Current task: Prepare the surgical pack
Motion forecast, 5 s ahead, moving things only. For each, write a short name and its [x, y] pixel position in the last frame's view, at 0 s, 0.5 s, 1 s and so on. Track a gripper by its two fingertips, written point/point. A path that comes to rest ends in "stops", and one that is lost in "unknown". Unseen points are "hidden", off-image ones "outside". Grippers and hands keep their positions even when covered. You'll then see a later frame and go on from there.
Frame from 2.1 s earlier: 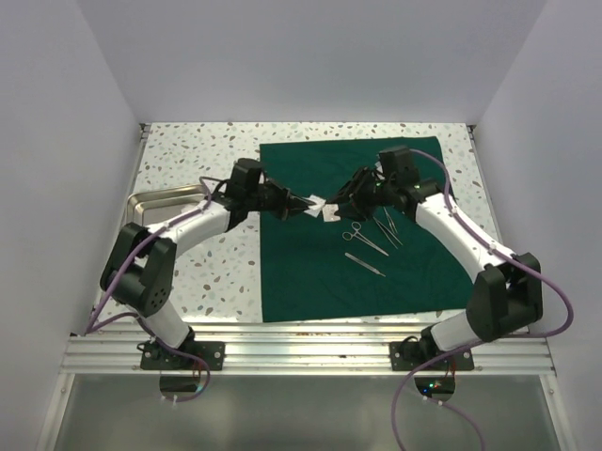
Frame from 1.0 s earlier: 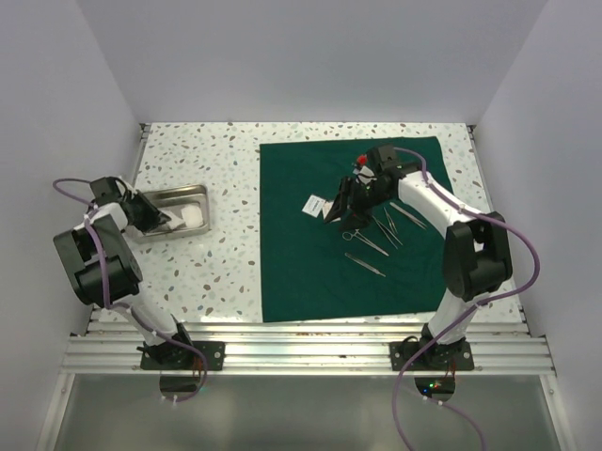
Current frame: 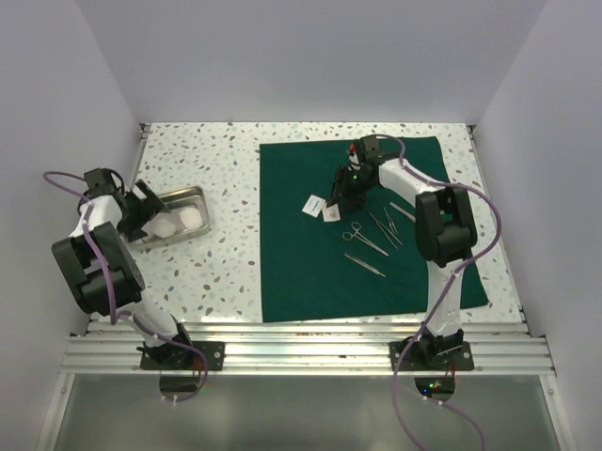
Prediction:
white packet with brown markings: [331, 212] [331, 212] [328, 211] [331, 210] [333, 209] [333, 208] [316, 208] [306, 211] [232, 200] [190, 214] [190, 219]
robot's left gripper: [147, 232]/[169, 211] [174, 214]/[198, 197] [187, 209]/[211, 193] [206, 207]/[228, 193] [237, 205]/[258, 194] [277, 210]/[293, 202] [299, 210]/[308, 203] [305, 206]/[305, 206] [227, 196]/[227, 196] [179, 213]/[179, 213] [177, 220]/[181, 211]
robot's right gripper: [328, 206]/[341, 210] [331, 209]/[341, 211] [330, 210]/[335, 212] [334, 211]/[334, 211] [342, 213]/[342, 213] [341, 208]/[341, 208] [322, 207]/[322, 207] [317, 208]/[317, 208] [321, 212]/[327, 215] [322, 221]/[328, 224] [320, 222]/[326, 225]

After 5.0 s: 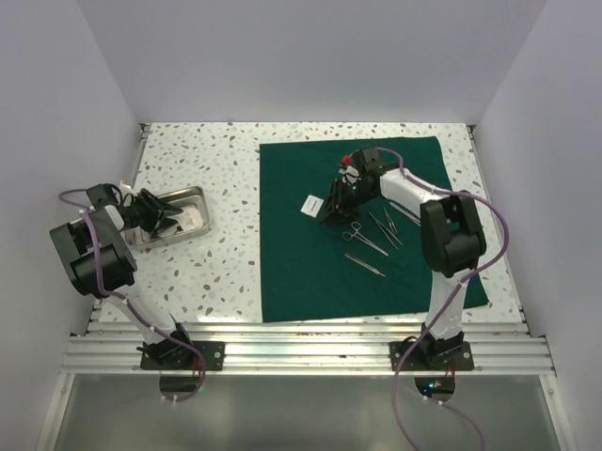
white packet with black text: [312, 206] [312, 205] [311, 205] [310, 204] [308, 203] [308, 203] [308, 203] [308, 203] [306, 198] [305, 192] [296, 192]
robot's left gripper: [176, 220]/[181, 211] [165, 215]/[173, 202] [202, 216]/[212, 205] [226, 218]/[235, 208] [234, 218]/[244, 209] [236, 217]/[246, 208] [236, 218]/[247, 209] [237, 220]/[247, 210] [236, 220]/[248, 210] [247, 216]/[259, 206] [266, 208]/[281, 201]
robot's right gripper: [320, 222]/[326, 225] [314, 213]/[323, 217] [314, 203]/[322, 208] [311, 197]/[318, 202] [308, 191]/[318, 198] [297, 195]/[321, 193] [299, 207]/[323, 201] [299, 207]/[318, 202] [300, 206]/[316, 202] [296, 197]/[312, 200] [289, 189]/[300, 200]

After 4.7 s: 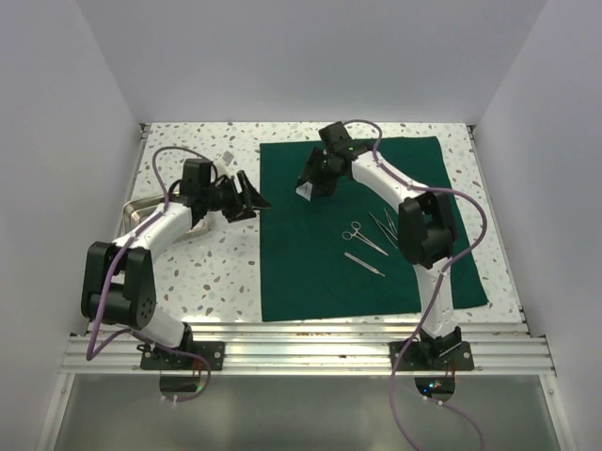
white packet with black text: [305, 190] [289, 194] [285, 191] [285, 194] [263, 194] [184, 201] [166, 225] [163, 235] [166, 234] hidden hidden
long steel forceps: [386, 230] [386, 230] [386, 230] [386, 230] [386, 230] [386, 230] [386, 230] [386, 230] [386, 230] [378, 226] [369, 221]
robot's left gripper: [256, 214]/[270, 205] [271, 203]/[286, 197] [273, 201]/[286, 195] [280, 195]/[285, 193] [274, 192]/[274, 192] [179, 200]/[179, 200] [160, 225]/[160, 225] [154, 244]/[166, 226] [169, 219]/[184, 203] [222, 209]/[236, 200] [263, 206]/[278, 200]
robot's right gripper: [297, 187]/[310, 194] [283, 189]/[292, 200] [278, 184]/[287, 197] [278, 187]/[287, 200] [279, 182]/[296, 201] [324, 188]/[347, 199] [332, 211]/[357, 217] [354, 224]/[374, 223] [374, 220]/[388, 218] [375, 219]/[381, 218] [372, 209]/[372, 209]

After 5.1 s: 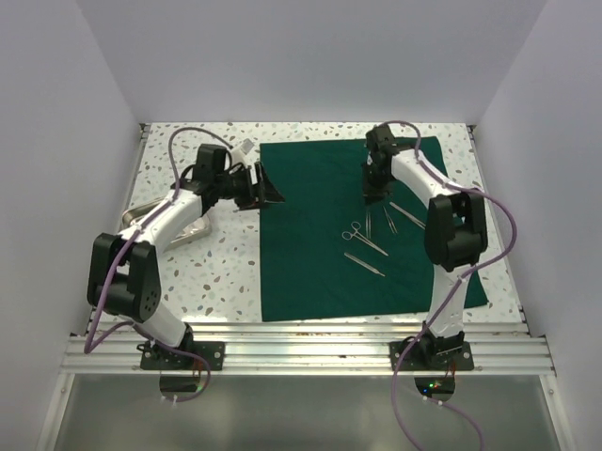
long steel forceps: [368, 220] [324, 205] [296, 215] [244, 191] [206, 203] [167, 216] [170, 221] [174, 225] hidden hidden hidden
small steel tweezers: [390, 221] [390, 221] [390, 221] [390, 221] [390, 221] [390, 221] [390, 221] [390, 221] [390, 221] [390, 221] [378, 218]
robot's left gripper: [269, 205]/[284, 200] [297, 206]/[308, 203] [301, 213]/[301, 213] [246, 190]/[246, 190] [174, 210]/[174, 210] [159, 216]/[159, 216] [167, 230]/[162, 200] [194, 206]/[209, 178] [232, 212]/[256, 204] [250, 206]/[270, 204] [274, 201]/[294, 202]
robot's right gripper: [367, 203]/[367, 203] [305, 192]/[305, 192] [295, 199]/[295, 199] [327, 181]/[345, 190] [344, 201]/[365, 209] [343, 211]/[365, 219] [343, 212]/[365, 219] [364, 204]/[384, 208] [378, 206]/[391, 206] [380, 209]/[388, 209] [380, 207]/[380, 207]

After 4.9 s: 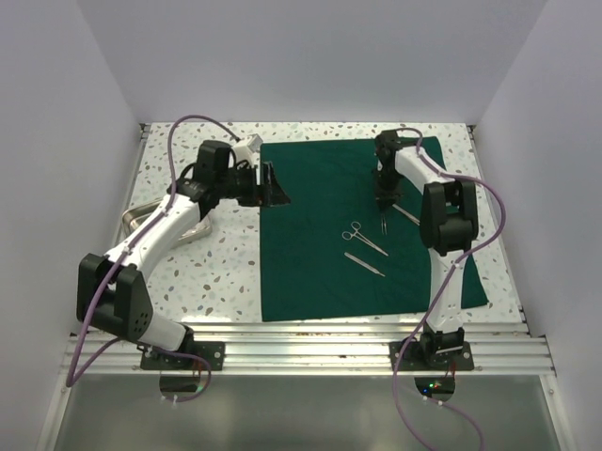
small steel tweezers: [384, 221] [330, 195] [313, 201] [300, 200] [240, 186] [177, 192] [175, 215] [178, 222] [180, 227] stops
robot's left gripper: [270, 200]/[290, 201] [297, 191]/[315, 192] [303, 198]/[315, 197] [315, 200]/[316, 199] [243, 179]/[244, 178] [174, 188]/[175, 187] [175, 215]/[176, 215] [181, 222]/[182, 222] [166, 216]/[183, 221] [162, 190]/[195, 188] [198, 196]/[226, 188]
robot's right gripper: [382, 209]/[382, 209] [333, 177]/[333, 177] [316, 182]/[316, 182] [314, 185]/[315, 186] [334, 157]/[352, 168] [337, 181]/[356, 191] [336, 191]/[354, 201] [335, 193]/[353, 204] [337, 193]/[356, 203] [372, 192]/[394, 200] [391, 204]/[406, 205]

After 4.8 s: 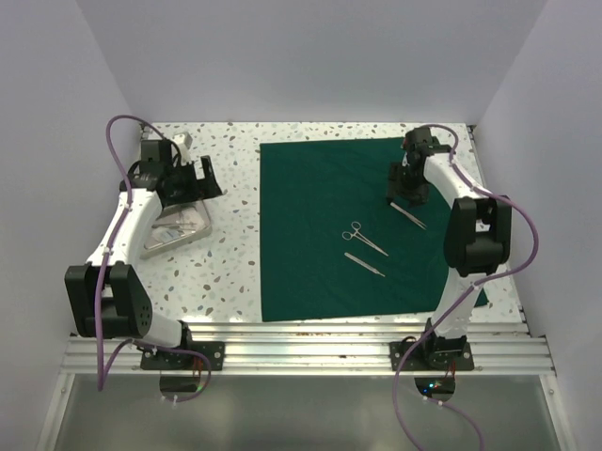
slim steel tweezers: [408, 215] [408, 215] [408, 215] [404, 216] [396, 214] [360, 192] [312, 213] [301, 234] [298, 240] stops
robot's left gripper: [191, 198]/[221, 192] [199, 196]/[227, 187] [214, 199]/[238, 191] [212, 202]/[237, 193] [224, 207]/[245, 196] [278, 199]/[294, 193] [301, 205]/[314, 199] [296, 208]/[308, 202] [251, 214]/[272, 208] [235, 222]/[256, 216] [234, 223]/[255, 218]
robot's right gripper: [389, 203]/[408, 206] [394, 204]/[409, 204] [395, 206]/[408, 206] [397, 209]/[405, 209] [399, 207]/[400, 207] [365, 179]/[366, 179] [312, 193]/[312, 193] [312, 196]/[313, 196] [294, 231]/[309, 235] [295, 234]/[307, 238] [300, 237]/[305, 239]

